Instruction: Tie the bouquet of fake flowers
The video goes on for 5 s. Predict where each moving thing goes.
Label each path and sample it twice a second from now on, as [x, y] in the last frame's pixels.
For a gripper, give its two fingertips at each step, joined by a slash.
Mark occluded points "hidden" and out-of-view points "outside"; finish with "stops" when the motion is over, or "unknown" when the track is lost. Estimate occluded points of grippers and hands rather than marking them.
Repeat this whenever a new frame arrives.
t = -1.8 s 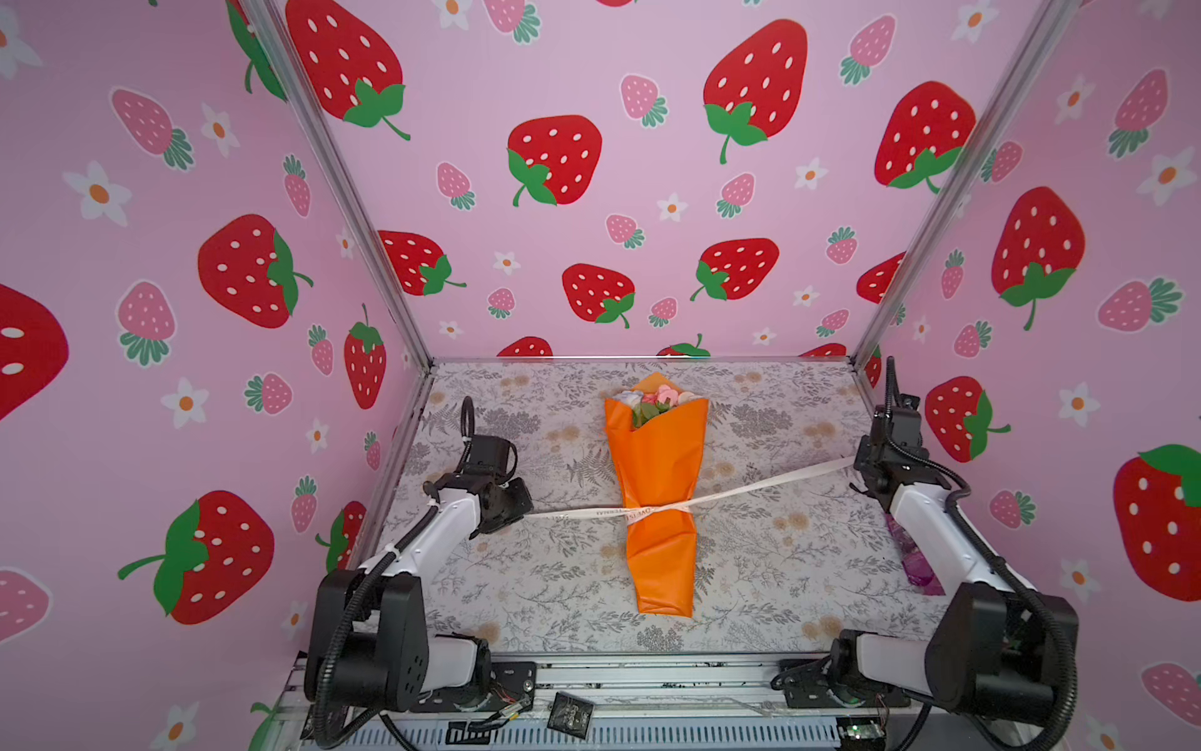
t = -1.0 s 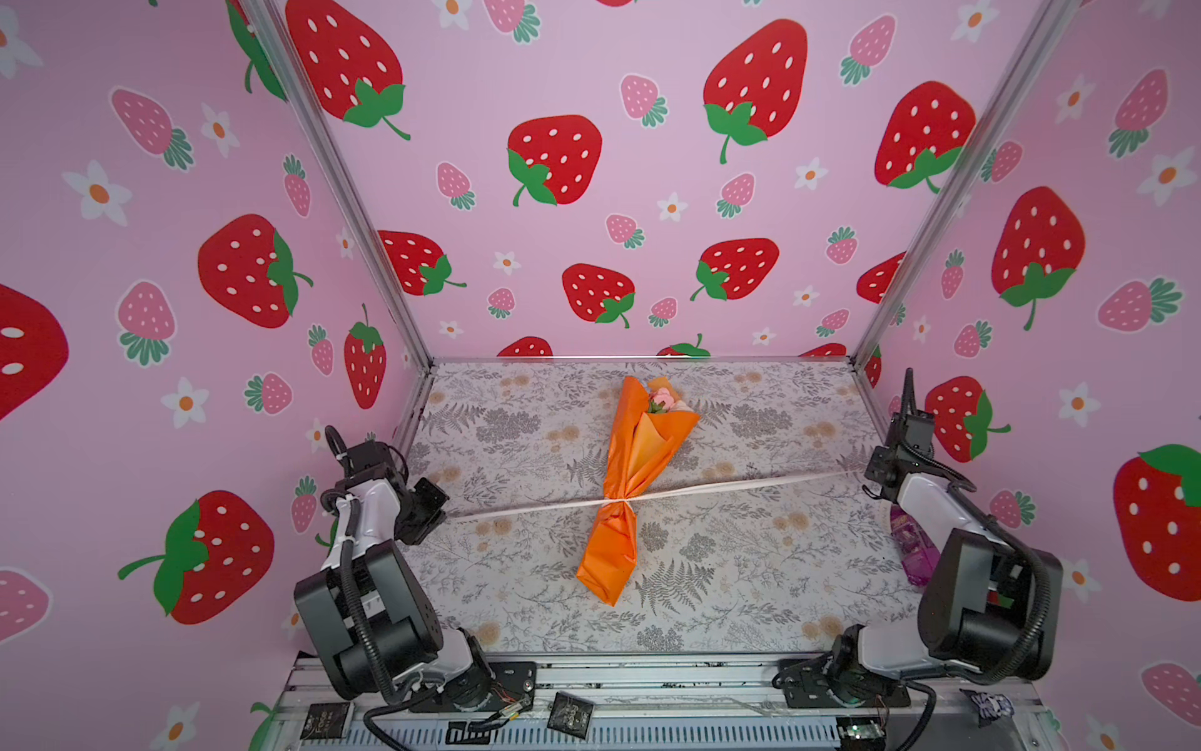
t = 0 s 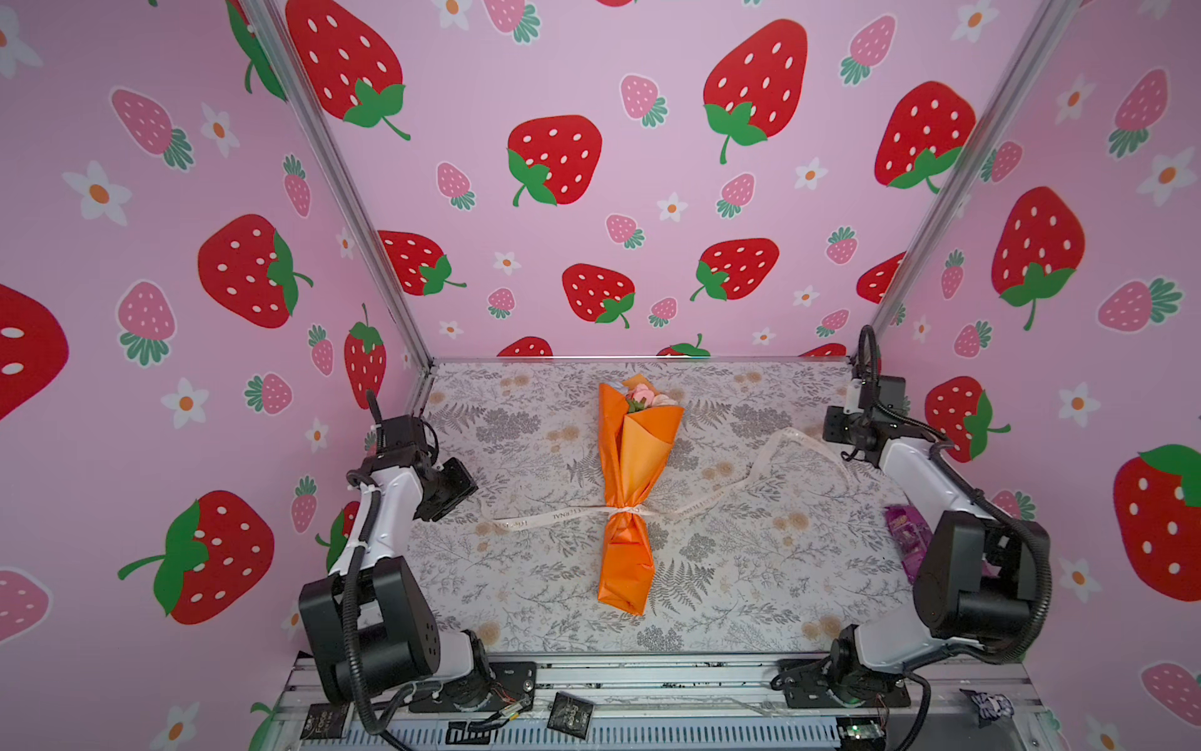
left gripper: [477, 486]/[465, 499] [565, 501]/[552, 516] [587, 498]/[572, 513] [597, 490]/[584, 514] [593, 502]/[587, 509] [588, 500]/[584, 505] [584, 501]/[580, 507] [599, 514]/[596, 519] [597, 523]/[593, 529] [577, 516]/[571, 524] [565, 503]/[557, 512]
right gripper: [826, 428]/[826, 439] [728, 477]/[736, 494] [711, 479]/[717, 496] [711, 481]/[717, 496] [715, 481]/[717, 489] [732, 477]/[734, 483] [751, 473]/[753, 481] [784, 475]/[786, 481] [781, 486]/[783, 493] [773, 477]/[776, 486] [764, 469]/[767, 479]

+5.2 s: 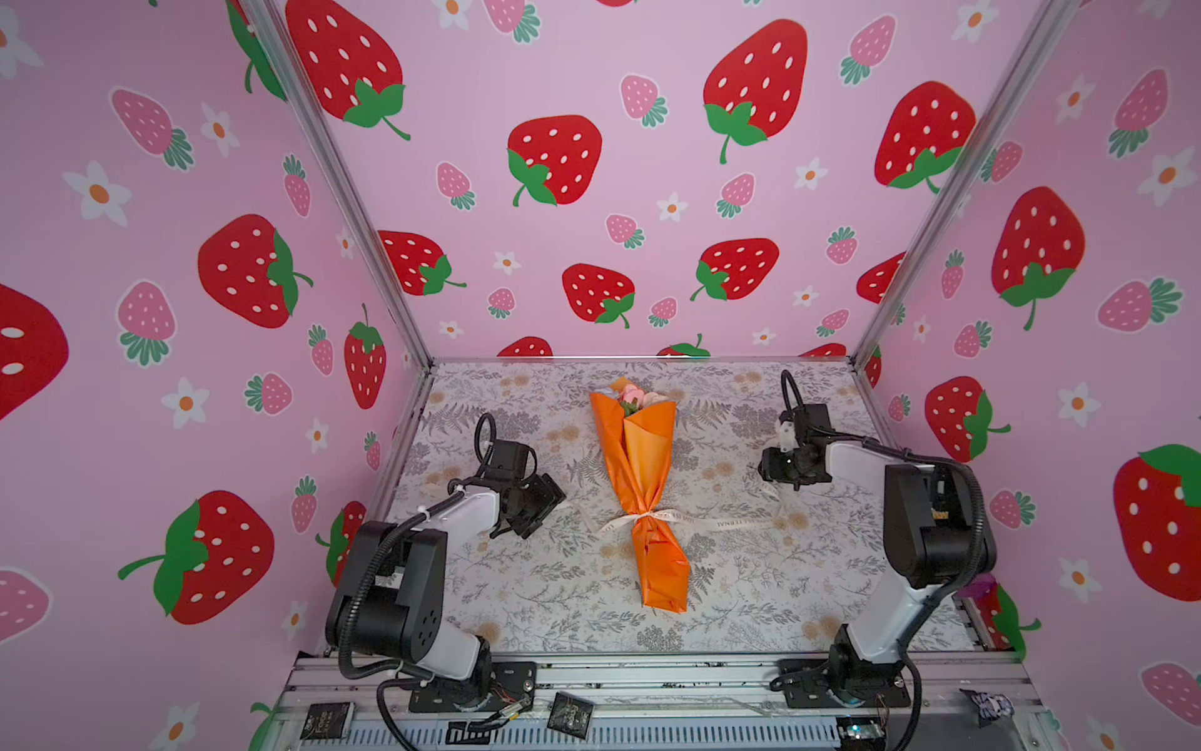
cream ribbon: [668, 518] [668, 518] [668, 518] [666, 518] [670, 518] [646, 507] [624, 495] [618, 497] [615, 507] stops
left gripper: [565, 496]/[557, 503] [569, 483]/[559, 494] [563, 496]/[557, 503] [565, 494]/[559, 501] [584, 492]/[578, 499] [592, 487]/[587, 492] [592, 493]/[586, 500] [594, 505]/[588, 513] [600, 499]/[594, 506] [609, 493]/[602, 500] [614, 490]/[606, 498]
right gripper: [760, 467]/[764, 477] [749, 467]/[753, 475] [739, 466]/[743, 473] [732, 475]/[736, 483] [743, 477]/[749, 484] [677, 420]/[683, 429] [560, 410]/[569, 420] [558, 421]/[569, 434] [619, 460]/[620, 479] [636, 494]/[624, 516] [616, 499]/[602, 518]

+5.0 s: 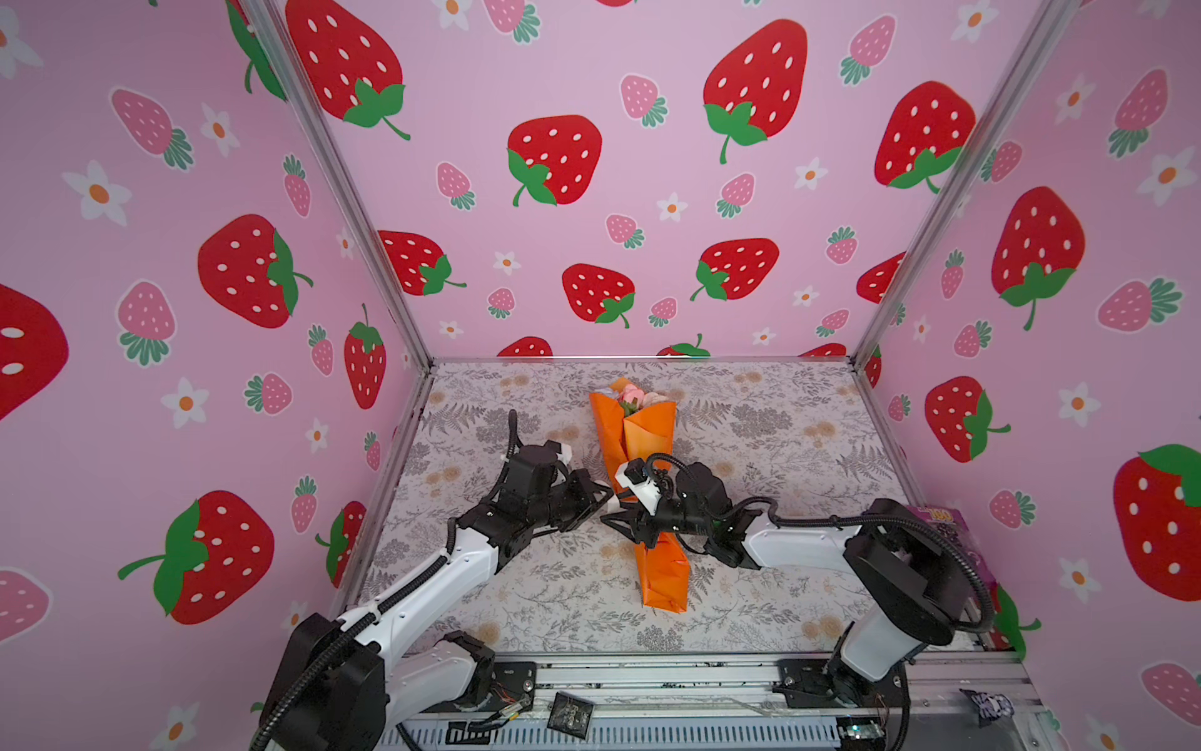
left gripper: [614, 490]/[606, 498] [610, 481]/[604, 488] [585, 472]/[575, 481] [588, 468]/[575, 481] [587, 461]/[575, 475] [587, 456]/[574, 467] [587, 453]/[575, 461] [587, 445]/[578, 450] [595, 450]/[588, 456] [631, 499]/[623, 505] [666, 529]/[659, 536]
right gripper: [616, 499]/[602, 518] [625, 496]/[621, 503] [633, 495]/[629, 502] [632, 493]/[628, 499] [636, 490]/[632, 495] [640, 484]/[636, 490] [641, 480]/[637, 486] [641, 479]/[638, 484] [644, 476]/[640, 481] [650, 471]/[647, 477] [661, 472]/[658, 478]

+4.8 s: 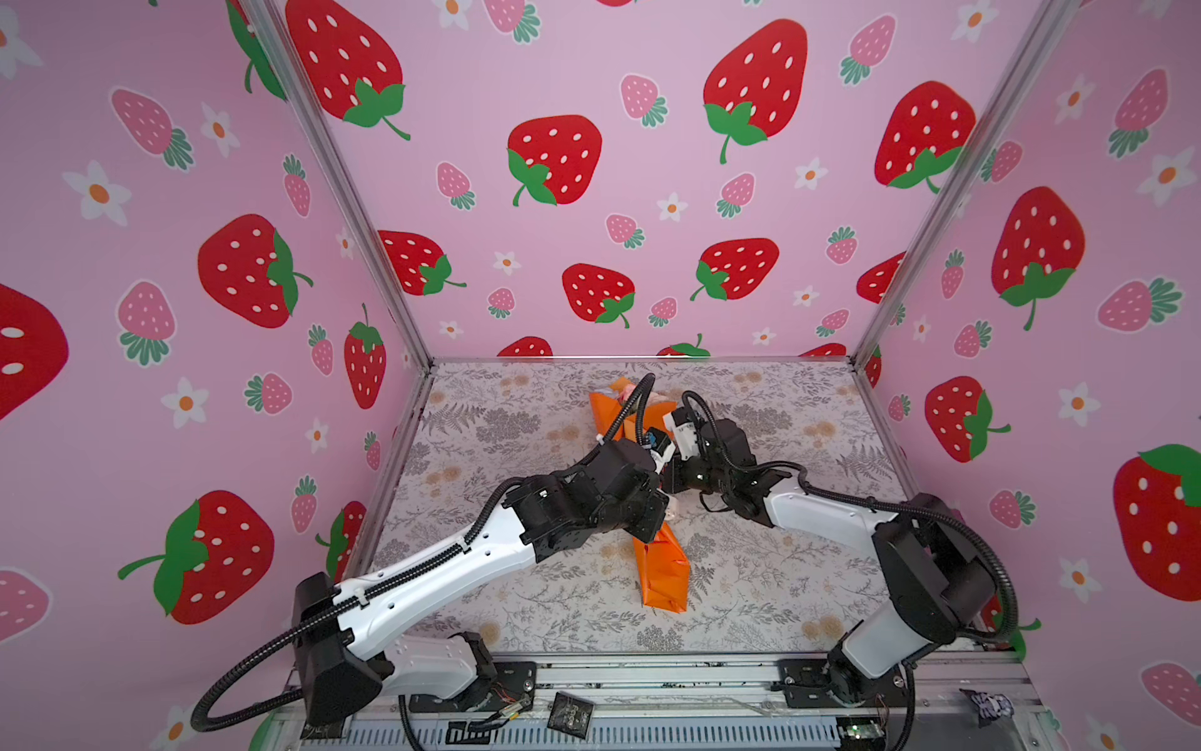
left gripper: [662, 526]/[655, 533] [672, 533]/[664, 541] [666, 514]/[659, 522] [660, 496]/[654, 503] [651, 479]/[646, 485] [643, 472]/[637, 478] stops
right gripper: [661, 471]/[657, 477] [662, 473]/[659, 479] [659, 470]/[656, 477] [656, 468]/[653, 476] [658, 464]/[657, 477] [632, 505]/[631, 518] [619, 518]/[619, 531] [610, 529]/[616, 540] [609, 537]/[616, 544] [629, 531]/[632, 537] [696, 518]/[698, 524]

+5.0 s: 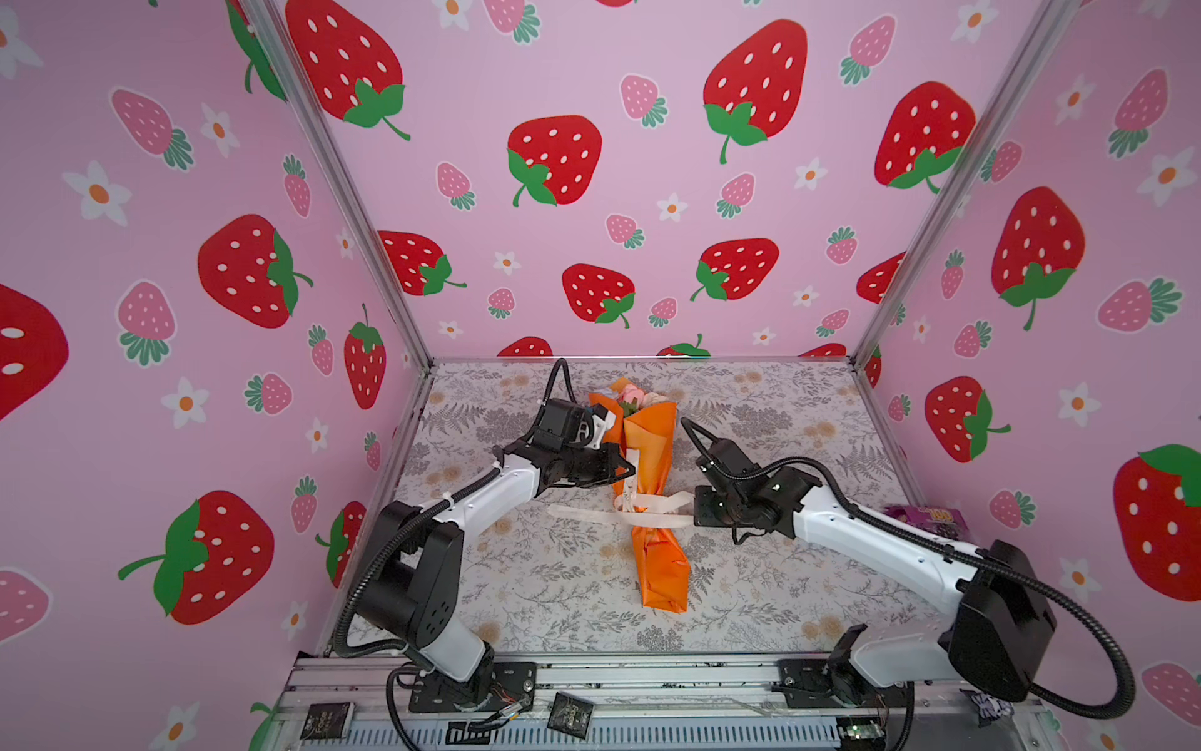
left gripper: [634, 469]/[629, 475] [636, 477]/[631, 483] [636, 478]/[631, 484] [636, 479]/[631, 484] [636, 476]/[631, 481] [635, 481]/[629, 487] [636, 498]/[630, 503] [629, 513]/[623, 519] [619, 527]/[612, 534] [608, 539]/[601, 550] [604, 537]/[596, 548]
right gripper: [696, 518]/[698, 524] [719, 518]/[723, 528] [695, 531]/[708, 548] [685, 538]/[698, 553] [712, 522]/[716, 531] [746, 478]/[748, 487] [745, 492]/[748, 501] [727, 511]/[735, 528] [703, 514]/[713, 533] [679, 514]/[690, 533] [671, 498]/[679, 517]

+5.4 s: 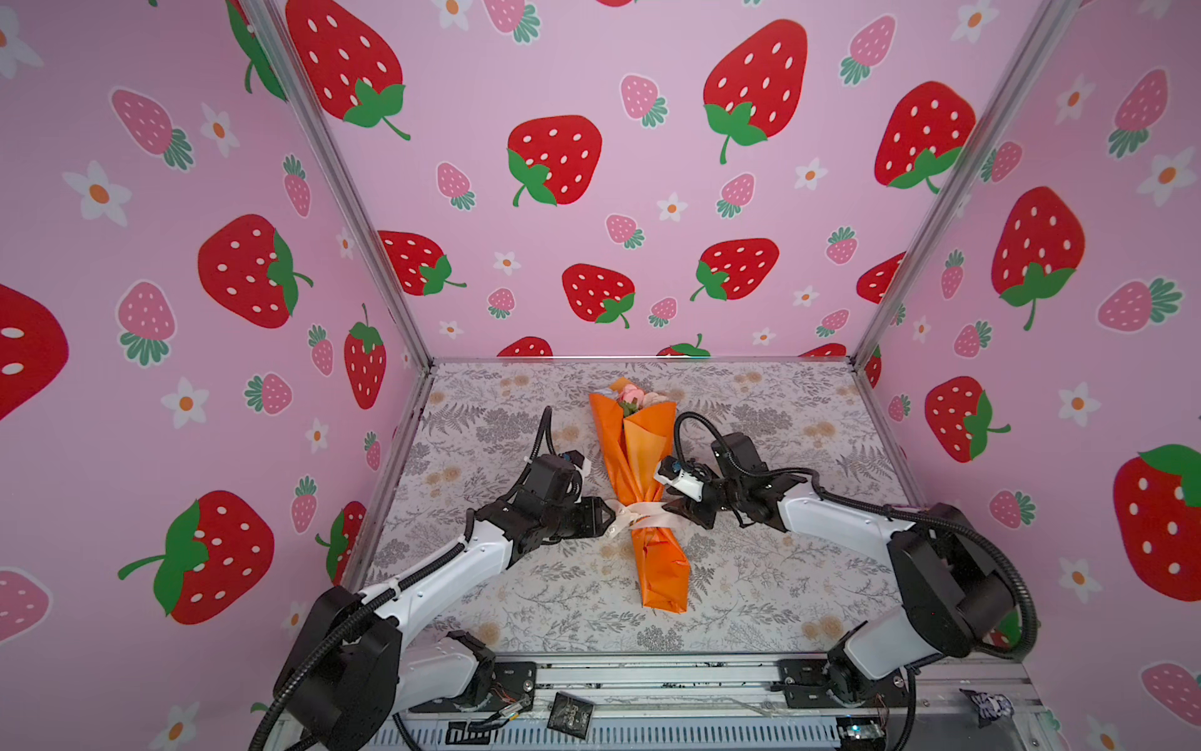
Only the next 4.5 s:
left gripper: [616, 513]/[610, 524] [631, 501]/[621, 514] [646, 505]/[642, 519] [660, 507]/[658, 519] [664, 502]/[657, 508] stops
right gripper: [661, 484]/[664, 507] [657, 490]/[662, 507] [661, 488]/[666, 501] [664, 487]/[668, 496] [666, 488]/[670, 496] [685, 482]/[691, 491] [713, 476]/[720, 487] [710, 481]/[719, 492] [697, 482]/[711, 496] [687, 483]/[704, 499]

